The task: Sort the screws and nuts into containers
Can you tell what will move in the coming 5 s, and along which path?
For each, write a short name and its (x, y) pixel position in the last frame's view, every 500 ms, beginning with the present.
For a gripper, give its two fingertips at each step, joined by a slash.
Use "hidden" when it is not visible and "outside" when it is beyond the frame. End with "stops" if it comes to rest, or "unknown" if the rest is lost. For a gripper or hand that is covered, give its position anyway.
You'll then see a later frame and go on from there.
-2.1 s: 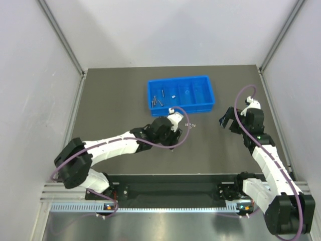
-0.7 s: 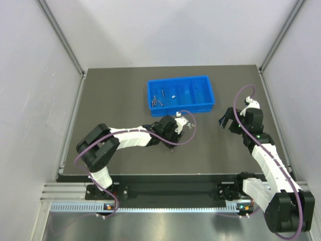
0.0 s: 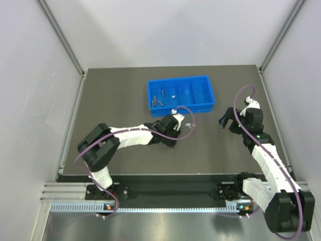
robot's left gripper: (170, 141)/(175, 144) (173, 144)/(180, 147) (166, 144)/(176, 146) (167, 146)/(170, 147) (165, 144)/(168, 144) (166, 104)/(169, 104) (167, 97)/(170, 97) (165, 98)/(175, 99) (183, 125)/(191, 127) (189, 118)/(196, 121) (185, 121)/(191, 123)

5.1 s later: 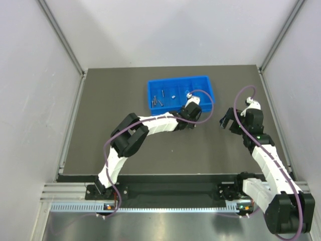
robot's left gripper: (185, 121)/(191, 123) (186, 122)/(190, 124) (185, 123)/(188, 124) (176, 92)/(179, 92) (169, 93)/(179, 94) (165, 101)/(174, 103) (164, 120)/(173, 119) (165, 122)/(174, 121) (166, 124)/(173, 122) (167, 124)/(171, 123) (171, 110)/(174, 110)

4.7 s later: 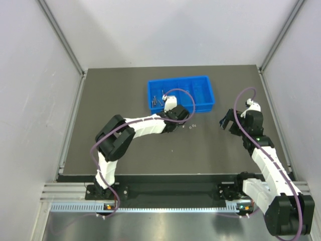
blue compartment tray: (181, 95) (181, 95) (181, 95) (181, 95) (181, 95) (181, 95) (181, 95) (179, 97) (173, 97) stops
silver T-nut: hidden hidden hidden hidden (173, 98) (173, 98) (173, 98) (171, 99) (165, 99) stops
silver T-nut: hidden hidden hidden (175, 100) (175, 100) (175, 100) (175, 100) (173, 101) (167, 102) stops
robot's left gripper: (168, 122)/(171, 122) (169, 98)/(173, 97) (169, 94)/(173, 94) (162, 91)/(169, 91) (143, 101)/(149, 100) (143, 98)/(148, 97) (145, 100)/(151, 99) (145, 101)/(148, 101) (139, 103)/(142, 103) (135, 104)/(144, 103) (137, 100)/(147, 99)
robot's right gripper: (221, 122)/(237, 127) (221, 122)/(237, 127) (220, 123)/(236, 128) (221, 123)/(236, 128) (221, 122)/(237, 127) (218, 124)/(234, 129) (217, 124)/(233, 129) (209, 126)/(225, 129) (198, 124)/(213, 125) (198, 121)/(209, 122) (196, 123)/(206, 123)

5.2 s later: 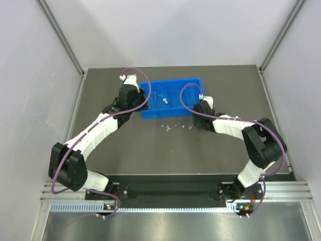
robot's left gripper: (137, 103)/(146, 102) (138, 104)/(147, 103) (152, 111)/(161, 112) (173, 120)/(181, 122) (189, 123)/(196, 126) (187, 127)/(193, 130) (188, 127)/(191, 128) (188, 127)/(190, 127) (177, 93)/(179, 94) (176, 97)/(177, 97) (189, 108)/(197, 111)
robot's right gripper: (196, 124)/(206, 124) (195, 124)/(204, 124) (201, 127)/(211, 127) (206, 112)/(221, 114) (221, 117)/(238, 122) stops

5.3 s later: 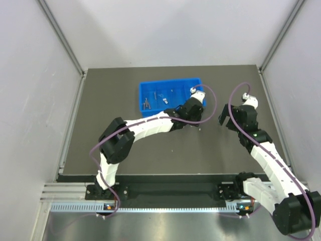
small hex nut: (192, 126) hidden hidden hidden hidden hidden hidden (173, 92) stops
robot's left gripper: (191, 117)/(198, 120) (187, 124)/(193, 126) (189, 124)/(193, 125) (191, 124)/(192, 125) (185, 99)/(186, 99) (178, 97)/(178, 97) (179, 108)/(187, 110) (163, 128)/(171, 129) (157, 125)/(163, 125) (157, 128)/(163, 128) (160, 125)/(164, 125)

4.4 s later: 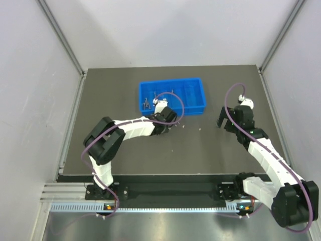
robot's left gripper: (157, 128)/(163, 128) (159, 125)/(165, 125) (160, 125)/(164, 125) (161, 125)/(163, 125) (161, 123)/(163, 123) (168, 115)/(170, 115) (157, 129)/(166, 129) (155, 138)/(163, 138) (156, 141)/(162, 142) (159, 141)/(161, 141) (159, 140)/(161, 140)

